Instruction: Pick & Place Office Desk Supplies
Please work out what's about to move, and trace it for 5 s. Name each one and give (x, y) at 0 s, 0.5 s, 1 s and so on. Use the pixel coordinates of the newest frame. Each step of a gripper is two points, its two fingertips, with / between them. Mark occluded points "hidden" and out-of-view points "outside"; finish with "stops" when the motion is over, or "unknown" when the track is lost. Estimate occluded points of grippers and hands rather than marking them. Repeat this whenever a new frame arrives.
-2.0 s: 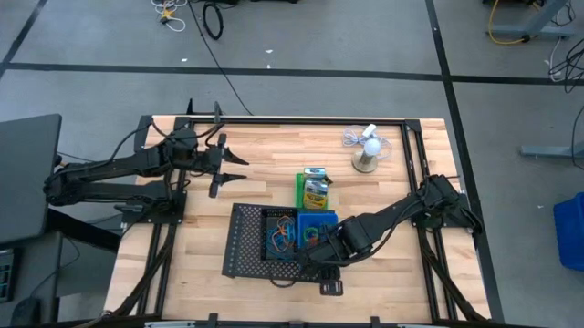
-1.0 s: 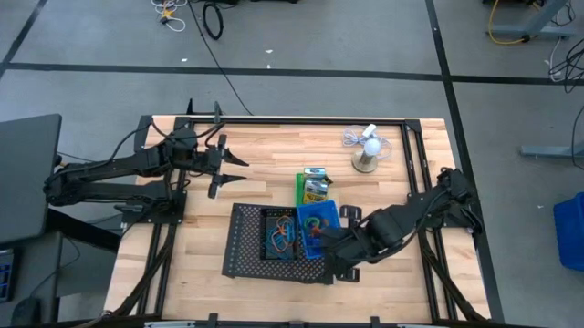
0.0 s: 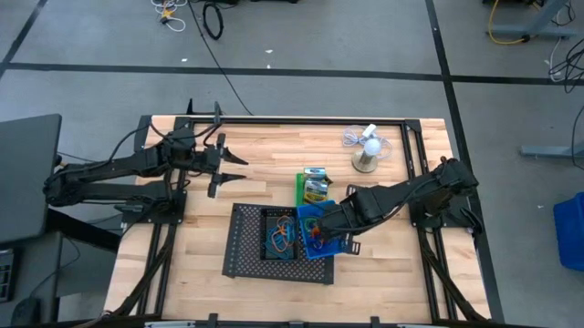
black mesh basket with rubber bands: (279, 234) (276, 233) (267, 233) (261, 233) (255, 232) (249, 232) (248, 231) stops
blue basket with coloured bands: (321, 230) (313, 231) (306, 233) (298, 235) (293, 236) (286, 237) (285, 237) stops
robot's right gripper: (348, 222)/(348, 222) (336, 226)/(336, 226) (327, 230)/(327, 230) (320, 234)/(320, 234) (314, 235)/(314, 235) (308, 237)/(308, 237) (308, 237)/(308, 237) (304, 238)/(304, 238) (313, 223)/(313, 223) (328, 195)/(328, 195) (313, 180)/(313, 180)

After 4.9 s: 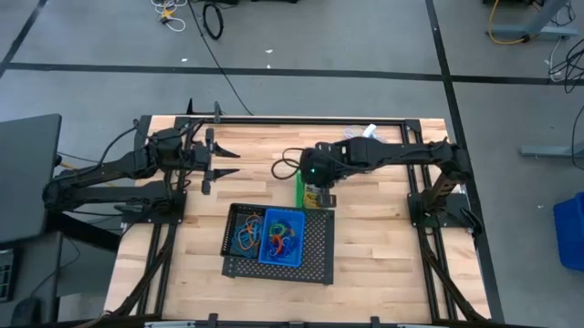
black mesh basket with rubber bands: (244, 231) (244, 231) (244, 231) (244, 231) (236, 232) (223, 234) (212, 236) stops
blue basket with coloured bands: (281, 237) (281, 237) (281, 237) (281, 237) (274, 237) (260, 237) (249, 237) stops
black perforated stand: (279, 243) (279, 243) (279, 243) (279, 243) (272, 245) (259, 245) (249, 244) stops
robot's left gripper: (240, 157)/(240, 169) (239, 152)/(240, 164) (235, 143)/(236, 157) (229, 140)/(231, 154) stops
robot's right gripper: (314, 182)/(314, 182) (336, 217)/(336, 217) (350, 242)/(350, 242) (339, 233)/(339, 233) (329, 231)/(329, 231) (317, 230)/(317, 230) (300, 224)/(300, 224) (327, 214)/(326, 210) (316, 219)/(314, 206) (315, 221)/(312, 210) (313, 216)/(312, 209)

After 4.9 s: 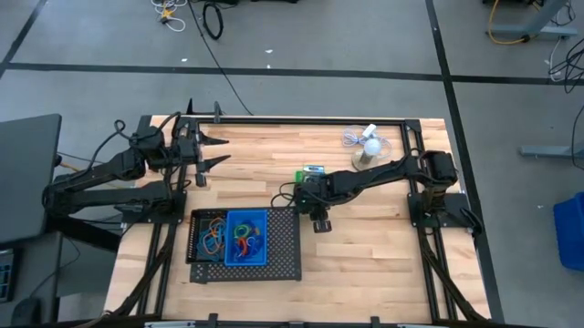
green basket with crayon boxes: (311, 190) (309, 190) (314, 190) (318, 189) (323, 206) (326, 222) (325, 225) (325, 224) (326, 225) (332, 223) (335, 220)
robot's right gripper: (312, 216)/(311, 208) (315, 213)/(315, 212) (320, 212)/(320, 211) (319, 207)/(319, 206) (322, 218)/(322, 218) (329, 249)/(329, 246) (326, 254)/(325, 245) (323, 251)/(323, 247) (325, 250)/(325, 250) (330, 246)/(330, 246) (329, 241)/(329, 241)

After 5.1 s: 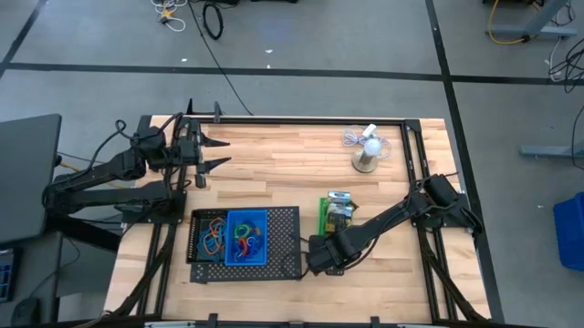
green basket with crayon boxes: (335, 220) (326, 215) (317, 211) (308, 210) (299, 212) (294, 217) (288, 220) (285, 222) stops
robot's right gripper: (330, 240)/(330, 240) (326, 232)/(326, 232) (318, 232)/(318, 232) (305, 236)/(305, 236) (295, 239)/(295, 239) (292, 245)/(292, 245) (288, 249)/(288, 249) (286, 250)/(286, 250) (286, 254)/(286, 254) stops

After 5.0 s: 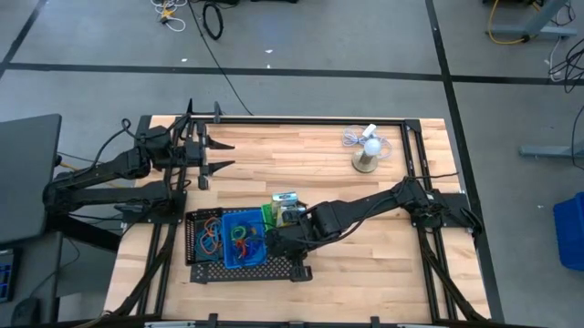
robot's left gripper: (235, 147)/(235, 161) (235, 147)/(235, 161) (235, 147)/(235, 161) (235, 147)/(235, 161) (235, 147)/(235, 161) (235, 148)/(235, 161) (235, 149)/(235, 162) (232, 151)/(232, 165) (218, 171)/(214, 184) (183, 180)/(176, 193) (177, 185)/(171, 198)
robot's right gripper: (286, 255)/(286, 255) (286, 256)/(286, 256) (284, 258)/(284, 258) (284, 266)/(283, 259) (283, 265)/(281, 253) (284, 265)/(281, 253) (282, 261)/(279, 249) (283, 257)/(280, 247) (288, 257)/(288, 256) (308, 262)/(308, 261) (354, 226)/(353, 225)

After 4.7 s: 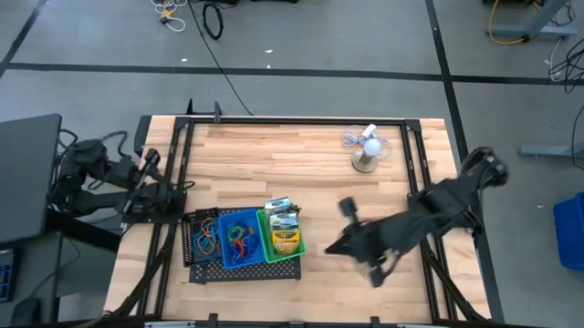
black mesh basket with rubber bands: (203, 237) (203, 237) (203, 237) (202, 237) (202, 237) (202, 237) (187, 246) (191, 255) stops
robot's left gripper: (175, 184)/(169, 197) (179, 175)/(175, 188) (198, 157)/(198, 169) (209, 176)/(206, 187) (223, 173)/(221, 184) (230, 179)/(229, 190) (231, 178)/(229, 189) (231, 178)/(229, 189) (231, 183)/(228, 194) (229, 192)/(224, 203) (228, 184)/(225, 196)
robot's right gripper: (325, 252)/(324, 251) (363, 221)/(363, 221) (366, 220)/(366, 220) (368, 218)/(368, 218) (367, 207)/(367, 206) (365, 205)/(365, 204) (365, 205)/(365, 204) (365, 205)/(365, 204) (365, 205)/(365, 204) (367, 202)/(367, 201) (360, 200)/(360, 200)

